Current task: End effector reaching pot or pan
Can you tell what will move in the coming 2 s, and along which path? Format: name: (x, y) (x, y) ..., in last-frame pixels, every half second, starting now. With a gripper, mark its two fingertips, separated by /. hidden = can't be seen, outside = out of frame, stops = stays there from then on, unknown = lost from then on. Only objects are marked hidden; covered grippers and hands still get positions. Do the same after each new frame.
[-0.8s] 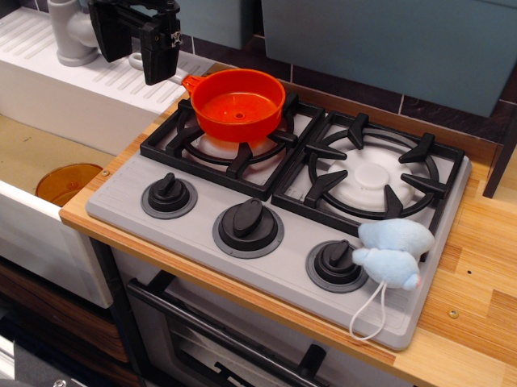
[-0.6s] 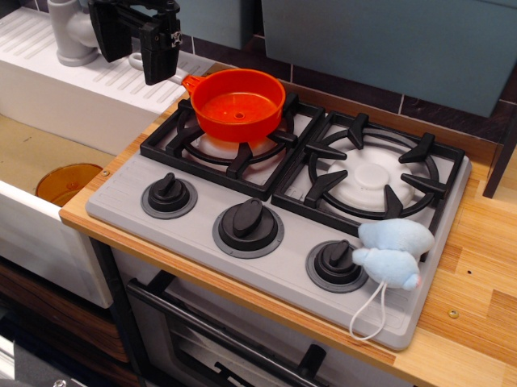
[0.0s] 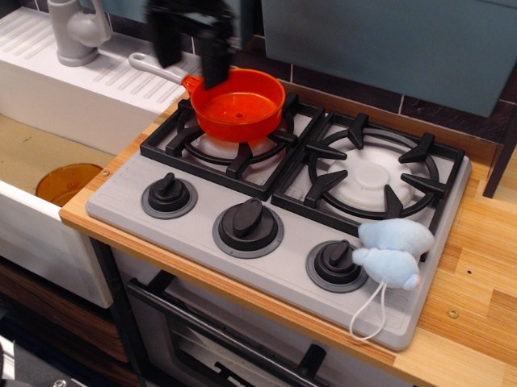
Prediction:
black robot gripper: (170, 65)/(216, 85) (204, 70)/(252, 91) (229, 84)/(278, 107) (242, 109)/(288, 138) (254, 119)/(296, 150)

